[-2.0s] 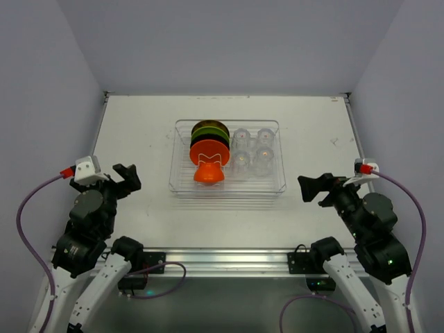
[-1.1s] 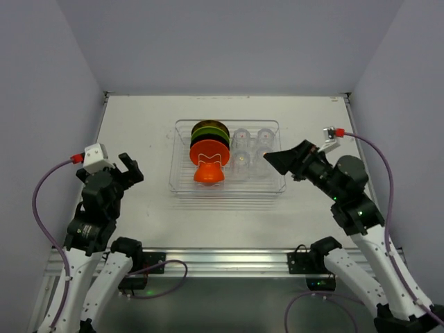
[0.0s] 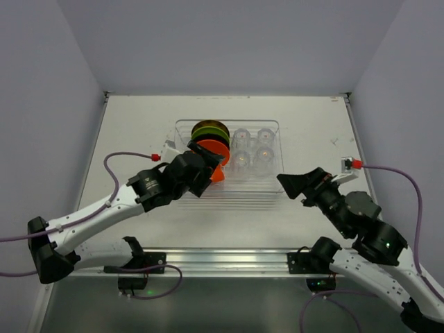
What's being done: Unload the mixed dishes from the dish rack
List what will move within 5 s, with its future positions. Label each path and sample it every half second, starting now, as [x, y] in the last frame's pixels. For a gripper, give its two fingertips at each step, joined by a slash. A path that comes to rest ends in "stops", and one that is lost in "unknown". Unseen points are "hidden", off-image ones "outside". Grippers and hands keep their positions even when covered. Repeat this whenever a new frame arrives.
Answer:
robot's left gripper: [210, 179]/[222, 158] [204, 188]/[220, 167] [202, 182]/[217, 160] [205, 184]/[218, 163] [207, 183]/[220, 162] [208, 181]/[219, 160] [209, 178]/[220, 157] [210, 176]/[219, 156] [211, 174]/[218, 157] stops
robot's right gripper: [279, 175]/[294, 179] [301, 186]/[314, 191] [300, 189]/[315, 193] [299, 190]/[314, 194] [297, 191]/[313, 194] [296, 191]/[312, 195] [291, 192]/[308, 195] [288, 193]/[306, 196] [285, 194]/[302, 197] stops

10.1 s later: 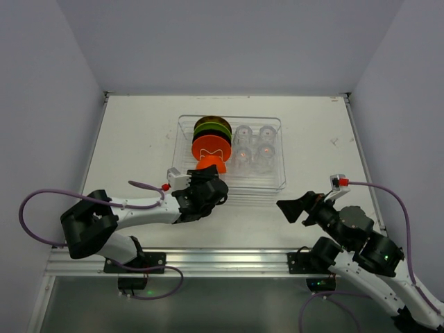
orange bowl: [211, 165] [210, 163] [210, 162] [209, 160] [208, 158] [206, 156] [203, 153] [206, 128] [220, 193] [229, 225] [235, 224]
robot's left gripper: [212, 169]/[213, 166] [211, 167]/[212, 164] [211, 166]/[212, 163] [212, 163]/[212, 161] [210, 159]/[210, 157] [209, 156]/[209, 154] [205, 147]/[205, 147] [220, 131]/[220, 131] [231, 214]/[231, 214] [228, 248]/[228, 248] [233, 249]/[233, 249]
robot's right gripper: [278, 201]/[295, 200] [278, 201]/[295, 200] [278, 201]/[295, 200] [278, 201]/[295, 200] [278, 201]/[295, 200] [278, 201]/[295, 200] [277, 201]/[294, 199] [279, 197]/[296, 196] [273, 179]/[294, 176] [247, 211]/[261, 204] [248, 227]/[253, 223]

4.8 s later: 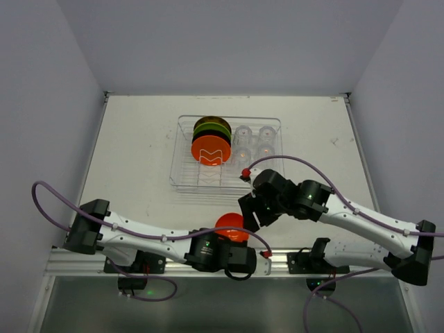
orange bowl: [232, 228] [240, 217] [281, 164] [307, 126] [304, 127] [301, 132] stops
robot's left gripper: [230, 249]/[230, 249] [236, 243]/[236, 245] [218, 172]/[234, 197] [148, 148]/[179, 147] [152, 154]/[180, 152] [163, 153]/[189, 151] [177, 147]/[203, 148] [198, 146]/[217, 130] [207, 152]/[213, 131] [210, 146]/[213, 136] [211, 144]/[214, 133]
robot's right gripper: [245, 227]/[257, 219] [251, 220]/[251, 220] [285, 172]/[285, 172] [320, 131]/[320, 131] [314, 135]/[314, 135] [312, 137]/[313, 138] [312, 126]/[327, 140] [308, 140]/[322, 154] [314, 160]/[328, 172] [313, 164]/[329, 176] [313, 165]/[328, 177]

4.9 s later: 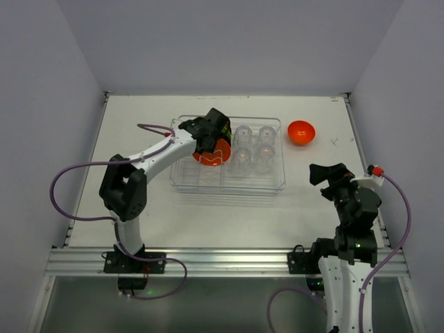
orange plate: [211, 151] [211, 152] [210, 152] [213, 149] [218, 136] [227, 130] [232, 162] [228, 176] [230, 177] [233, 182] [234, 184]
robot's left gripper: [210, 144]/[213, 134] [211, 144]/[213, 138] [211, 143]/[211, 142] [213, 142]/[213, 141] [218, 133]/[219, 132] [230, 129]/[230, 129] [227, 192]/[228, 193] [224, 192]/[224, 193] [224, 191]/[224, 191] [226, 197]/[226, 198] [227, 199]/[227, 200]
robot's right gripper: [313, 165]/[329, 177] [312, 166]/[327, 177] [312, 166]/[328, 177] [311, 166]/[328, 177] [310, 165]/[327, 177] [286, 163]/[299, 169] [265, 173]/[276, 174] [249, 190]/[258, 190] [248, 188]/[257, 188] [250, 171]/[259, 171] [252, 174]/[252, 174]

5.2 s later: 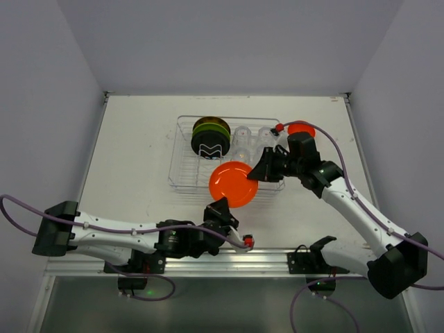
orange plate: [233, 185] [262, 161] [317, 163] [323, 170] [318, 172] stops
robot's left gripper: [227, 199]/[227, 200] [215, 160]/[221, 183] [126, 108]/[157, 110] [148, 114]/[176, 112] [158, 132]/[183, 129] [186, 131]/[209, 132] [203, 116]/[219, 134] [212, 128]/[219, 142] [214, 131]/[218, 139] [214, 134]/[215, 138] [214, 134]/[214, 136]
robot's right gripper: [248, 177]/[249, 177] [280, 160]/[280, 160] [332, 171]/[332, 171] [334, 180]/[334, 180] [328, 176]/[329, 186] [332, 160]/[339, 180] [307, 166]/[316, 178] [301, 170]/[309, 180] stops

